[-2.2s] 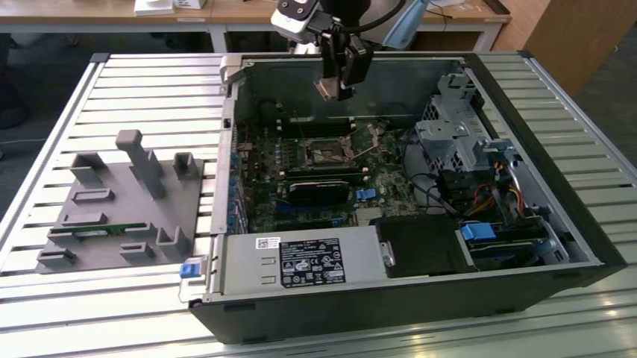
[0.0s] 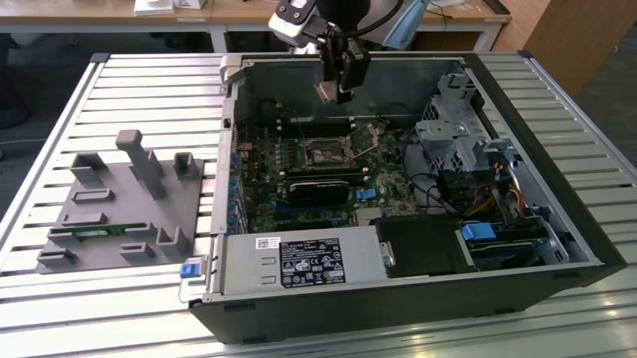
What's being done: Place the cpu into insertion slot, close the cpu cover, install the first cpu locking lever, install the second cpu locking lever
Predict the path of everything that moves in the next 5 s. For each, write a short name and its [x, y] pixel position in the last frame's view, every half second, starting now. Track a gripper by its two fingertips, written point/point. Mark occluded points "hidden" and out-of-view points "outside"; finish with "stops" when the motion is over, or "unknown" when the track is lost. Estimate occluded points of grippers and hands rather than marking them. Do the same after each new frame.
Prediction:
square cpu chip: [332, 91] [332, 91] [333, 92] [333, 95] [333, 97] [333, 98] [333, 99] [333, 100] stops
gripper: [341, 109]/[331, 91] [341, 110]/[331, 92] [341, 111]/[332, 93] [340, 114]/[333, 95] [339, 116]/[333, 97] [339, 117]/[332, 98] [339, 118]/[332, 99] stops

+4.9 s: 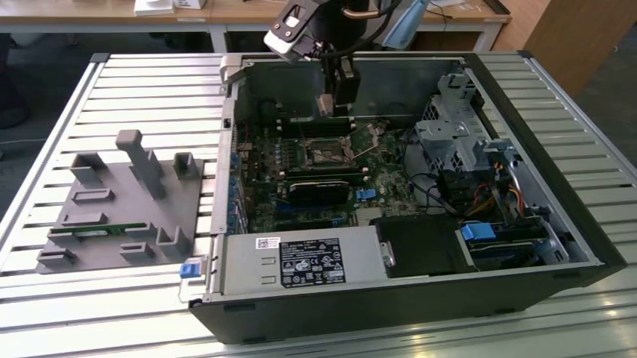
square cpu chip: [333, 104] [333, 106] [333, 107] [333, 108] [333, 109] [333, 111] [333, 112] [332, 114] [331, 116] stops
gripper: [338, 123]/[332, 104] [338, 124]/[332, 105] [338, 125]/[332, 106] [338, 126]/[332, 107] [338, 127]/[331, 108] [338, 128]/[331, 109] [338, 129]/[331, 111] [337, 132]/[331, 113] [336, 135]/[331, 116] stops

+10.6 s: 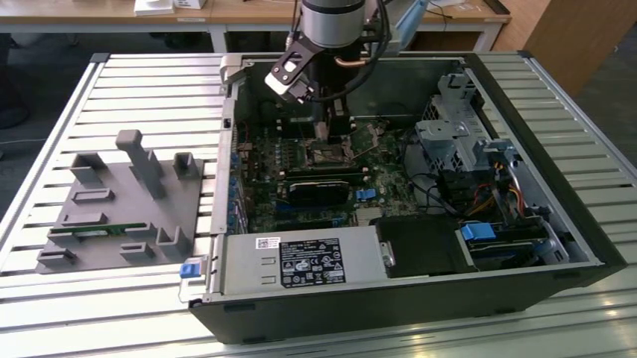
square cpu chip: [328, 131] [328, 133] [328, 135] [328, 136] [328, 137] [328, 139] [328, 140] stops
gripper: [333, 149]/[329, 130] [333, 150]/[329, 131] [333, 152]/[329, 133] [333, 153]/[329, 135] [332, 155]/[329, 137] [332, 157]/[329, 139] stops

